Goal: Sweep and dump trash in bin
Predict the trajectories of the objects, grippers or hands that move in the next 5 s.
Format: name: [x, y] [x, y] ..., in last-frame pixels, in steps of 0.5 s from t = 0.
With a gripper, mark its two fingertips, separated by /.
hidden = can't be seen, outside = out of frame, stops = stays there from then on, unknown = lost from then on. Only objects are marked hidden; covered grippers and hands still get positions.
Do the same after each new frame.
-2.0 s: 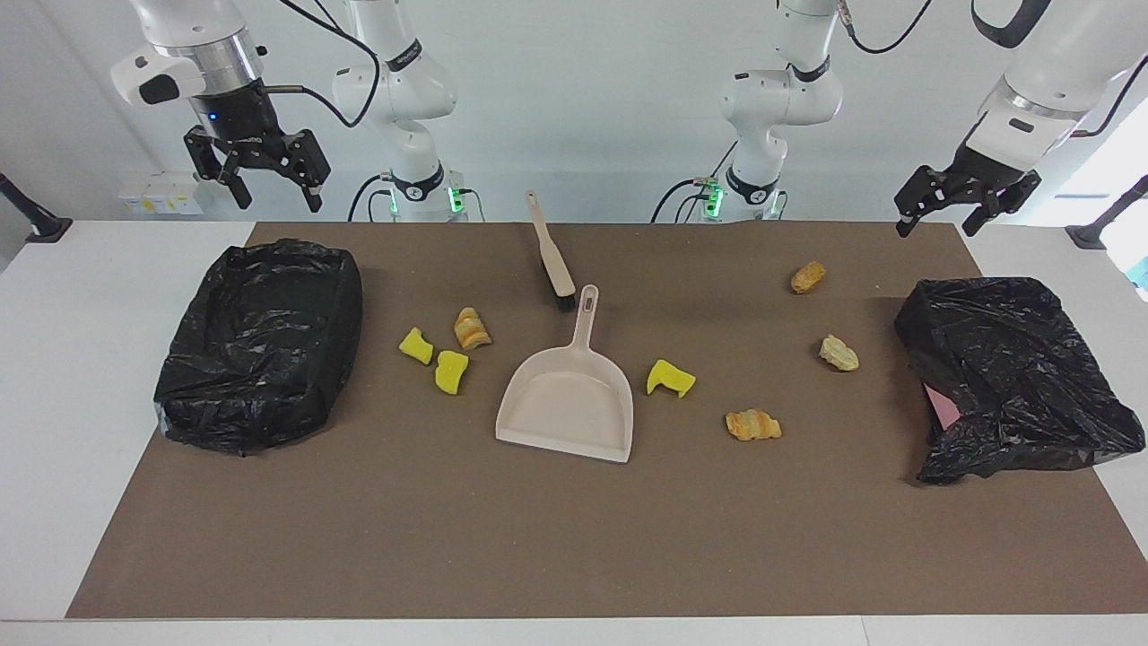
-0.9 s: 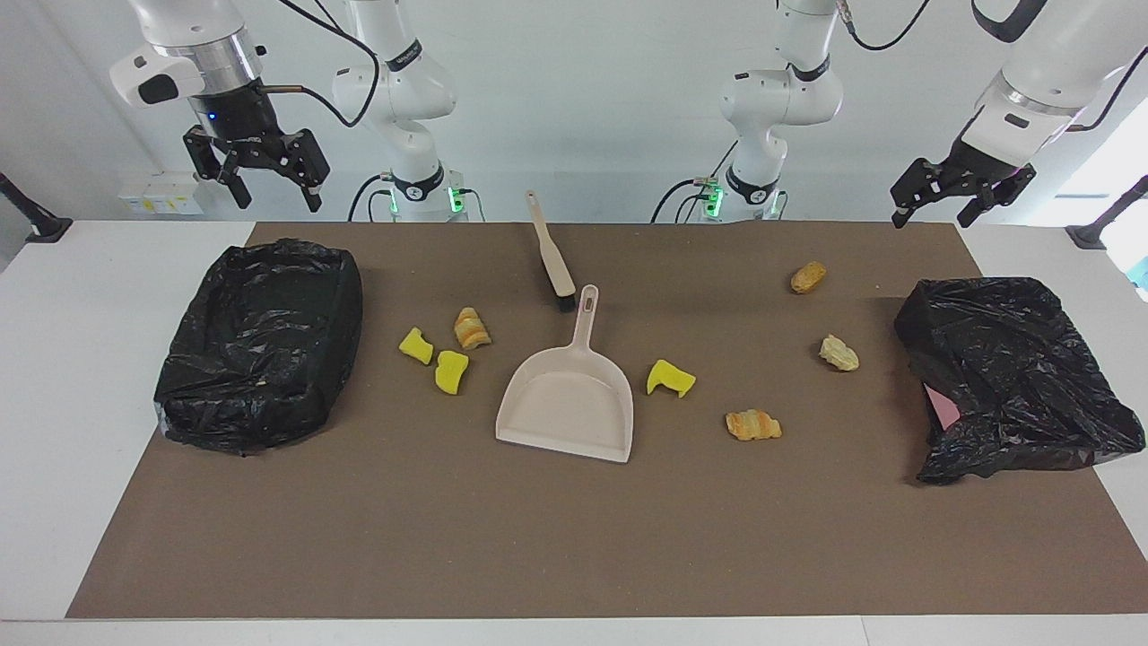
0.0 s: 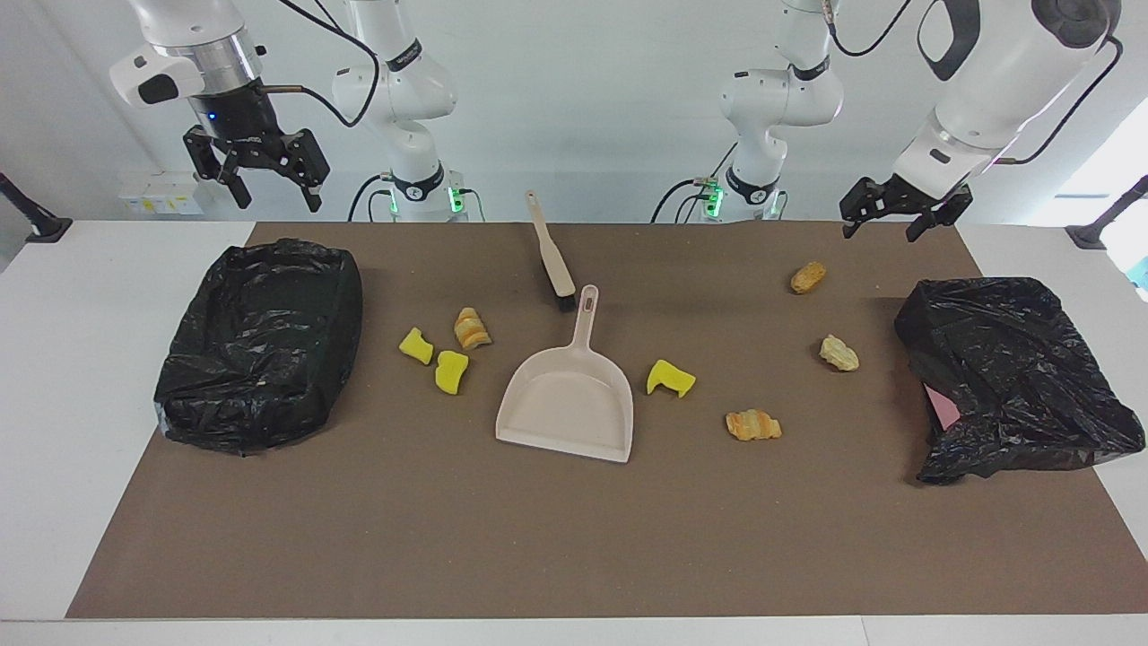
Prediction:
beige hand brush: [553, 257] [553, 257] [553, 257] [553, 257] [553, 257] [553, 257] [561, 256] [583, 253] [650, 256] [724, 270] [776, 275]
robot's left gripper: [849, 234]/[908, 237] [757, 248]/[811, 251] [651, 241]/[701, 237] [557, 233]/[601, 226] [522, 233]/[561, 225] [521, 235]/[560, 227] [530, 233]/[547, 230] [560, 227]/[571, 223] [619, 231]/[629, 223] [690, 253]/[697, 243] [738, 258]/[745, 248]
robot's right gripper: [249, 205]/[314, 208] [249, 205]/[314, 208] [249, 205]/[314, 208] [249, 205]/[314, 208] [249, 205]/[314, 208] [249, 205]/[314, 208] [249, 205]/[314, 208] [249, 205]/[314, 208] [249, 205]/[314, 208] [254, 199]/[319, 203] [332, 219]/[396, 217]

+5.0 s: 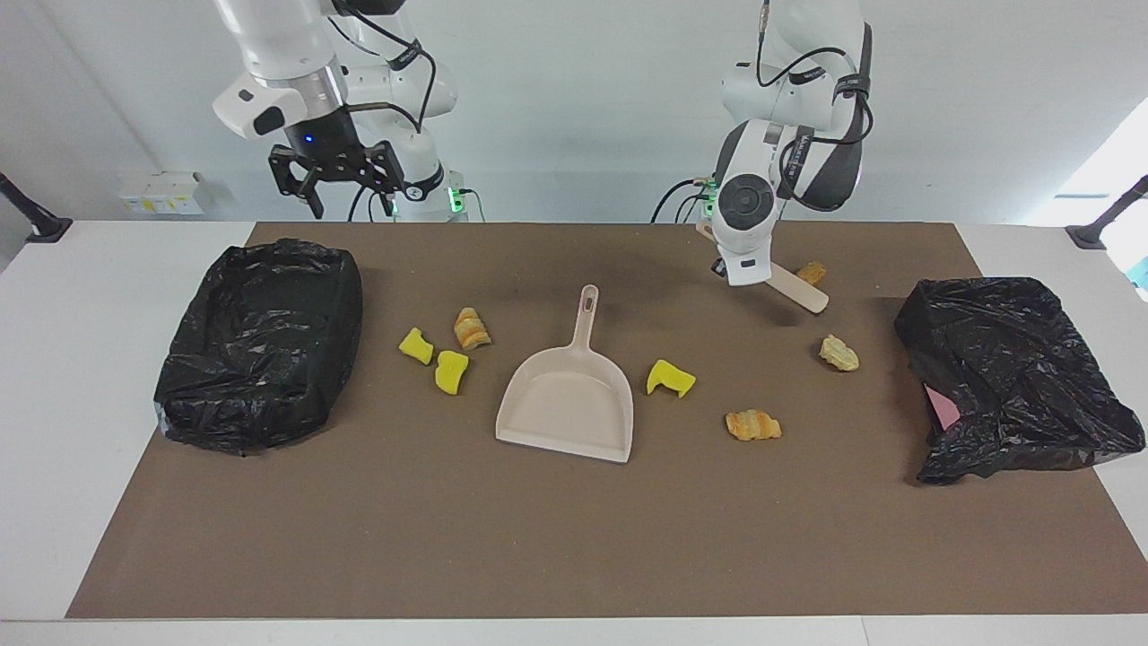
beige dustpan: [567, 391] [567, 391] [567, 391] [567, 391] [576, 407] [569, 409] [564, 389] [576, 374] [591, 370] stops
beige hand brush: [775, 276] [800, 243] [807, 249] [796, 281] [805, 311] [849, 323] [851, 313] [807, 309] [759, 321] [699, 332] [634, 330]
brown bread roll: [809, 276] [807, 276] [800, 269] [788, 302] [781, 324] [780, 328] [779, 329] [774, 330] [740, 341] [681, 353] [598, 365]
pale bread piece: [838, 353] [838, 353] [838, 353] [839, 358] [836, 363] [831, 357] [826, 360] [797, 367] [758, 383] [712, 406] [706, 407]
arched yellow sponge scrap: [671, 377] [671, 377] [671, 377] [671, 377] [671, 377] [671, 377] [671, 377] [671, 377] [671, 377] [659, 378] [605, 387]
robot's left gripper: [736, 259]/[744, 248] [764, 229]/[772, 219] [777, 224]/[786, 216] [765, 258]/[775, 252] [764, 284]/[775, 278] [830, 290]/[843, 287] [833, 279]/[845, 277] [786, 278]/[798, 274] [734, 291]/[745, 287] [679, 304]/[690, 302] [616, 293]/[628, 294]
robot's right gripper: [328, 217]/[392, 215] [494, 280]/[548, 282] [562, 317]/[610, 320] [570, 322]/[613, 324] [578, 332]/[595, 333] [515, 346]/[530, 337] [486, 366]/[491, 351] [502, 363]/[504, 348] [526, 360]/[528, 345] stops

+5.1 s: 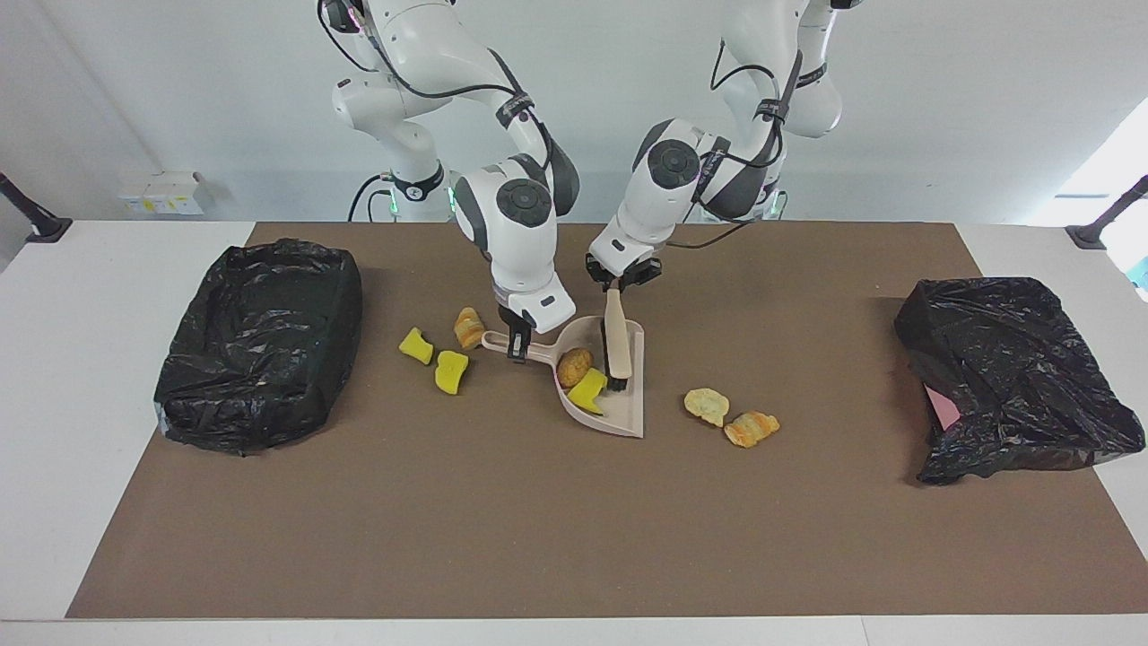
beige dustpan: [590, 371] [590, 373] [592, 373] [592, 373] [592, 373] [592, 373] [543, 368] [437, 341] [289, 295] [228, 280] [229, 277]
beige hand brush: [615, 328] [696, 355] [776, 390] [747, 391] [668, 361] [648, 347] [707, 346] [684, 307] [646, 289] stops
brown bread roll: [574, 368] [583, 371] [583, 371] [583, 371] [581, 367] [577, 357] [529, 350] [422, 320] [276, 277] [217, 259] [284, 282]
pale bread piece: [707, 406] [708, 405] [707, 404] [684, 395] [632, 369] [601, 343] [555, 337] [458, 309] [319, 263] [258, 250] [319, 275]
small striped croissant: [752, 429] [751, 429] [747, 430] [713, 422] [639, 409] [610, 406] [556, 403] [440, 377] [293, 329] [233, 314] [279, 324]
arched yellow sponge scrap: [587, 389] [596, 397] [596, 397] [596, 397] [591, 394] [579, 388] [525, 380] [408, 350] [259, 306] [201, 288] [250, 300]
robot's left gripper: [606, 290]/[618, 291] [681, 312]/[694, 312] [798, 352]/[813, 352] [752, 354]/[766, 356] [643, 304]/[655, 309] [652, 307]/[664, 310] [717, 310]/[730, 310] [664, 273]/[676, 271] [626, 259]/[637, 258] [626, 272]/[662, 265] [697, 308]/[744, 307]
robot's right gripper: [520, 361]/[523, 347] [519, 361]/[523, 346] [519, 359]/[523, 345] [519, 359]/[523, 345] [519, 359]/[523, 345] [519, 360]/[523, 345] [483, 362]/[489, 348] [345, 305]/[356, 290] [191, 262]/[205, 248] [126, 240]/[138, 225] [144, 252]/[149, 236]

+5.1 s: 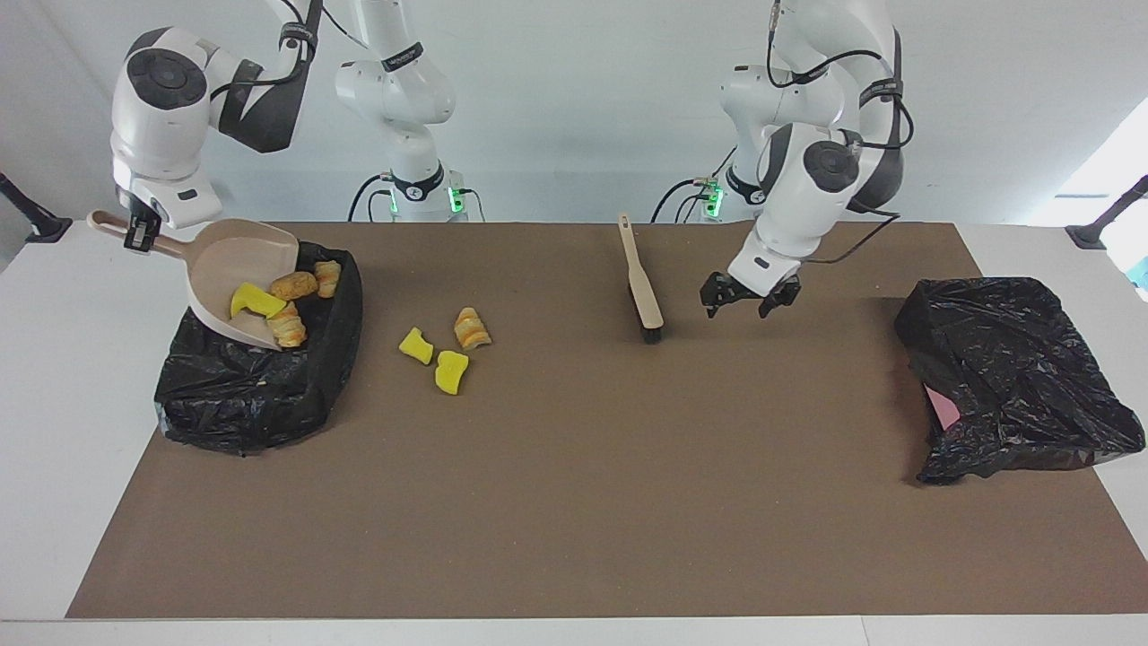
beige dustpan: [230, 276] [212, 265] [206, 250] [208, 247] [223, 236] [277, 259] [391, 320] [510, 377] [607, 424] [644, 447] [646, 447]
brown bread roll: [292, 285] [289, 286] [283, 292] [275, 297] [273, 298] hidden hidden [273, 298] stops
arched yellow sponge scrap: [256, 301] [248, 296] [253, 284] [284, 291] [301, 298] hidden hidden [301, 298] stops
robot's left gripper: [709, 314]/[756, 313] [801, 336]/[852, 337] [874, 322]/[929, 324] [898, 289]/[955, 289] [906, 260]/[964, 258] [902, 257]/[960, 256] [897, 246]/[957, 247] stops
robot's right gripper: [141, 251]/[147, 235] [123, 243]/[126, 226] [114, 211]/[118, 193] [138, 222]/[137, 203] [128, 196]/[132, 179] [188, 190]/[205, 180] [352, 235]/[372, 230] [497, 299]/[516, 297] [603, 344]/[621, 343] [626, 372]/[644, 371] [615, 317]/[665, 313]

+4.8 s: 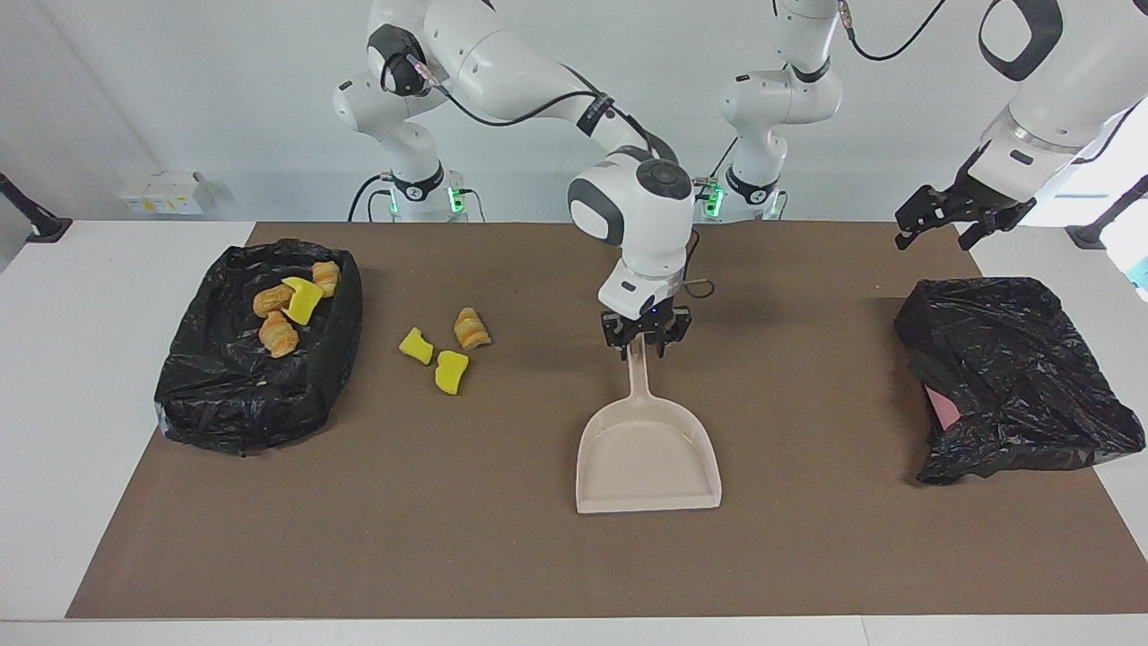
beige dustpan: [646, 447] [646, 447] [646, 447] [646, 447] [646, 447] [646, 447] [645, 447] [642, 454] [667, 451] [718, 433] [722, 404]
beige hand brush: [642, 287] [642, 287] [642, 287] [642, 287] [642, 287] [639, 287] [625, 288] [548, 300] [466, 320] [393, 337] [395, 326]
robot's left gripper: [904, 245]/[963, 244] [901, 244]/[960, 244] [841, 266]/[903, 271] [767, 318]/[827, 327] [663, 372]/[717, 378] [626, 378]/[677, 383] [622, 375]/[664, 379] [636, 378]/[653, 379] [665, 372]/[682, 375] [740, 348]/[758, 355] [779, 336]/[793, 349]
robot's right gripper: [625, 358]/[657, 356] [611, 271]/[661, 264] [610, 240]/[651, 230] [610, 245]/[647, 235] [612, 246]/[642, 238] [622, 246]/[633, 243] [608, 244]/[619, 242] [529, 248]/[542, 247] [453, 266]/[466, 267] [386, 285]/[400, 286] [389, 278]/[402, 278]

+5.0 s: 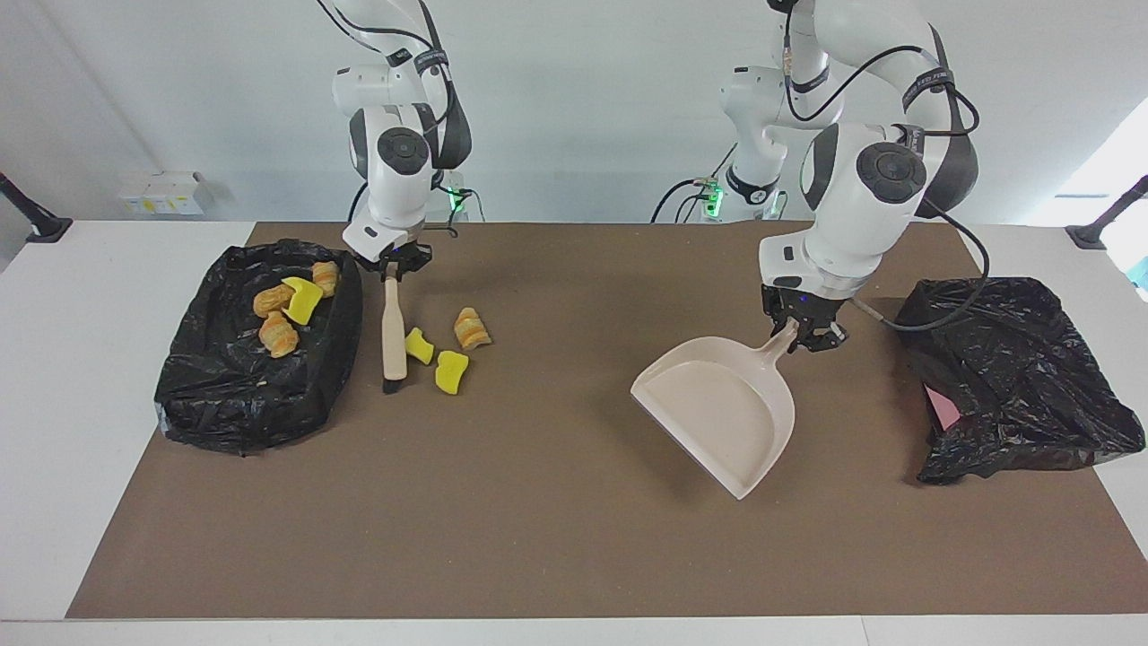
beige dustpan: [723, 406] [685, 371] [643, 341] [616, 321] [614, 319] [617, 319] [617, 319] [621, 318] [630, 326] [632, 341] [628, 339]
beige hand brush: [393, 327] [470, 312] [513, 304] [555, 305] [545, 293] [489, 262] [529, 266] [572, 274] [558, 288] [517, 322] [531, 345]
small striped croissant: [472, 328] [510, 309] [535, 295] [543, 288] [545, 287] [545, 287] [555, 289] [613, 317] [616, 328] [622, 341] [619, 339]
small yellow sponge scrap: [418, 346] [495, 327] [540, 317] [619, 335] [628, 337] [630, 337] [629, 337] [624, 339] [631, 351] [645, 362] [644, 359]
yellow sponge chunk: [450, 371] [495, 376] [520, 377] [530, 375] [531, 375] [531, 375] [531, 375] [531, 375] [531, 375] [538, 371] [564, 357]
robot's left gripper: [778, 337]/[793, 349] [759, 330]/[766, 345] [708, 317]/[711, 331] [681, 302]/[682, 315] [681, 304]/[683, 317] [683, 304]/[684, 317] [684, 304]/[685, 317] [687, 304]/[688, 316] [696, 310]/[699, 323] [696, 305]/[702, 317] [691, 302]/[698, 314]
robot's right gripper: [387, 278]/[400, 278] [463, 269]/[475, 268] [505, 264]/[517, 262] [549, 258]/[560, 256] [530, 244]/[542, 242] [485, 214]/[498, 214] [530, 219]/[542, 219] [571, 227]/[582, 225] [547, 241]/[559, 239] [464, 288]/[477, 284] [489, 313]/[500, 308]

